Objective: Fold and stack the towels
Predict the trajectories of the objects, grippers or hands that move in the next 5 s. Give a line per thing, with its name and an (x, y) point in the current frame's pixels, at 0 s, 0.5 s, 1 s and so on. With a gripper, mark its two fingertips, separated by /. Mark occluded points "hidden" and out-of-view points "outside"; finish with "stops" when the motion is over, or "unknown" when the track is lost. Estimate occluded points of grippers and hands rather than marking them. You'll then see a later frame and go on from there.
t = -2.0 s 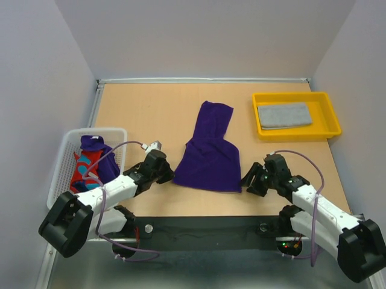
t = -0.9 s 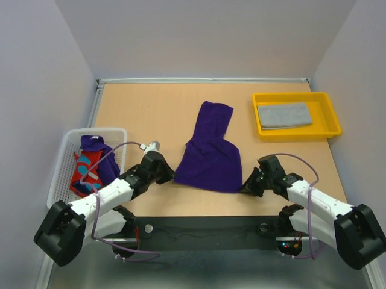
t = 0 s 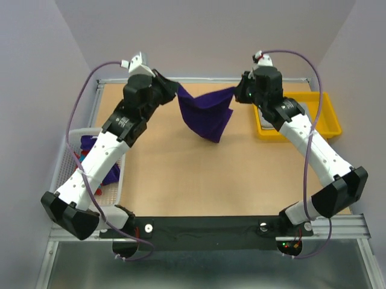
purple towel with white tag: (206, 113) (188, 75) (192, 118) (205, 142) (195, 138) (200, 120) (215, 138) (212, 141) (206, 141) (202, 144) (204, 150)
robot's left gripper: (176, 82)/(177, 82) (155, 34)/(156, 34) (142, 80)/(143, 80) (162, 89)/(163, 89) (165, 85)/(166, 85) (173, 78)/(174, 78) (178, 106)/(178, 107) (177, 73)/(178, 73) (169, 87)/(170, 87) (173, 102)/(174, 101) (174, 148)/(175, 148)
robot's right gripper: (236, 89)/(236, 89) (253, 33)/(253, 33) (261, 66)/(261, 66) (236, 74)/(236, 74) (223, 81)/(223, 81) (248, 64)/(248, 64) (270, 80)/(270, 80) (239, 64)/(239, 64) (224, 83)/(224, 83) (230, 97)/(230, 97) (234, 134)/(234, 134)

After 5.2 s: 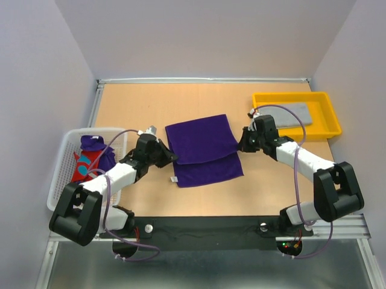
purple towel with white tag: (204, 151) (204, 156) (204, 155) (205, 159) (206, 162) (207, 164) (208, 163) (209, 166) stops
robot's left gripper: (176, 157)/(176, 157) (173, 167)/(174, 166) (172, 165)/(173, 165) (171, 151)/(171, 151) (172, 183)/(173, 182) (174, 179)/(174, 179) (172, 160)/(173, 160) (174, 188)/(174, 188) (173, 189)/(181, 185) (168, 175)/(180, 170) (165, 142)/(174, 138)
robot's right gripper: (236, 146)/(236, 146) (236, 161)/(236, 161) (238, 160)/(238, 160) (239, 148)/(239, 148) (242, 179)/(242, 179) (243, 177)/(243, 177) (245, 157)/(245, 157) (249, 182)/(249, 182) (246, 182)/(254, 185) (243, 163)/(250, 164) (233, 139)/(240, 139)

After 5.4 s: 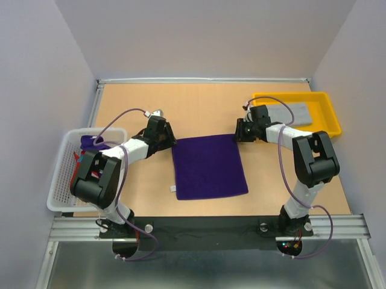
purple towel with white tag: (209, 167) (209, 167) (209, 167) (208, 162) (208, 160) (209, 155) (208, 151) (207, 151) (207, 151) (208, 155) (209, 158)
robot's left gripper: (168, 144)/(176, 141) (169, 144)/(176, 142) (173, 144)/(174, 144) (170, 139)/(170, 139) (171, 138)/(171, 138) (170, 134)/(170, 134) (170, 131)/(170, 131) (158, 129)/(172, 124) (182, 148)/(194, 147) (184, 168)/(196, 168) (174, 138)/(192, 141)
robot's right gripper: (232, 139)/(237, 139) (230, 139)/(233, 139) (231, 139)/(232, 139) (233, 129)/(233, 129) (233, 132)/(233, 132) (231, 120)/(231, 120) (230, 119)/(231, 119) (229, 115)/(234, 114) (233, 142)/(238, 142) (240, 171)/(244, 171) (231, 138)/(240, 135)

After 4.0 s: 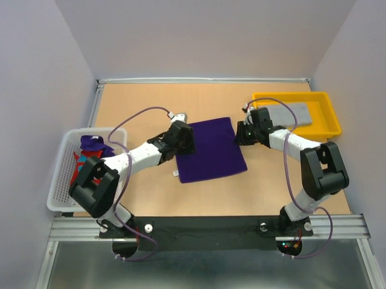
purple towel with white tag: (207, 151) (208, 155) (209, 158) (210, 162) (210, 162) (210, 162) (210, 162) (210, 162) (210, 162) (209, 161) (207, 157)
robot's left gripper: (182, 148)/(194, 147) (184, 168)/(196, 168) (174, 138)/(192, 141) (162, 134)/(181, 141) (162, 136)/(180, 142) (164, 132)/(181, 139) (170, 124)/(181, 131) (175, 129)/(182, 135) (174, 130)/(180, 135) (177, 133)/(179, 135) (177, 131)/(177, 131)
robot's right gripper: (234, 142)/(238, 142) (240, 171)/(244, 171) (231, 138)/(240, 135) (231, 134)/(236, 128) (231, 135)/(234, 131) (233, 133)/(233, 133) (232, 134)/(232, 134) (232, 134)/(232, 134) (232, 134)/(232, 134) (232, 134)/(232, 134) (234, 130)/(234, 130)

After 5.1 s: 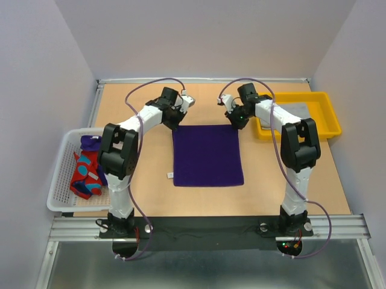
purple towel with white tag: (207, 156) (204, 137) (205, 105) (212, 139) (210, 149) (208, 145) (208, 146) (210, 151) (211, 152) stops
robot's left gripper: (176, 127)/(176, 127) (172, 110)/(172, 110) (166, 97)/(166, 97) (168, 111)/(168, 111) (175, 130)/(175, 130) (173, 118)/(173, 118) (173, 125)/(173, 125) (174, 143)/(174, 143) (178, 153)/(178, 153) (178, 155)/(178, 155) (176, 160)/(183, 161)
robot's right gripper: (234, 127)/(234, 127) (236, 110)/(236, 110) (245, 92)/(245, 92) (254, 100)/(254, 100) (236, 128)/(236, 128) (235, 116)/(235, 116) (239, 121)/(239, 120) (242, 135)/(243, 135) (243, 144)/(243, 144) (243, 146)/(243, 145) (239, 155)/(245, 152)

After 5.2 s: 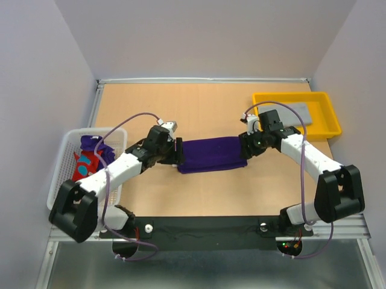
purple towel with white tag: (212, 155) (212, 155) (212, 156) (212, 159) (212, 160) (211, 160) (208, 158) (206, 159) (203, 159) stops
robot's left gripper: (171, 158)/(185, 159) (177, 152)/(189, 151) (188, 167)/(191, 166) (182, 173)/(186, 171) (184, 163)/(190, 162) (183, 169)/(185, 168) (178, 166)/(180, 165) (174, 166)/(178, 165) (173, 167)/(177, 166) (168, 156)/(184, 153) (217, 153)/(232, 157)
robot's right gripper: (239, 156)/(246, 152) (232, 143)/(240, 142) (233, 163)/(238, 163) (239, 162)/(245, 163) (211, 162)/(215, 162) (212, 172)/(216, 172) (234, 162)/(238, 164) (226, 138)/(230, 140) (231, 140)/(235, 141) (239, 129)/(251, 131) (254, 140)/(270, 145)

